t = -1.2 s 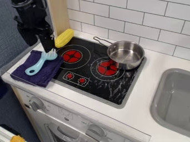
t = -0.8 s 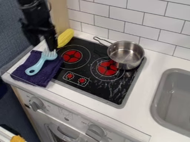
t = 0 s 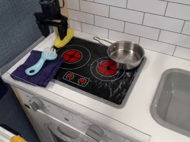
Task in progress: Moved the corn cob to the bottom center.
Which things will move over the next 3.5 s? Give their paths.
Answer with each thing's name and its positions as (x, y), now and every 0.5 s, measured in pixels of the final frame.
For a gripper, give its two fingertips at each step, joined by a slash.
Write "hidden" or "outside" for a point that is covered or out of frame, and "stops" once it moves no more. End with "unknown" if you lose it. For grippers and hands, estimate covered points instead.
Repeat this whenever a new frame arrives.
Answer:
yellow corn cob: (64, 38) (64, 38) (64, 38) (74, 49) (81, 58) (82, 67) (77, 72) (78, 74)
black robot gripper: (46, 36)/(62, 39) (49, 47)/(64, 50) (51, 48)/(63, 50) (56, 59)/(68, 64) (60, 70)/(71, 76) (62, 79)/(73, 86) (59, 81)/(73, 89) (56, 75)/(74, 84)

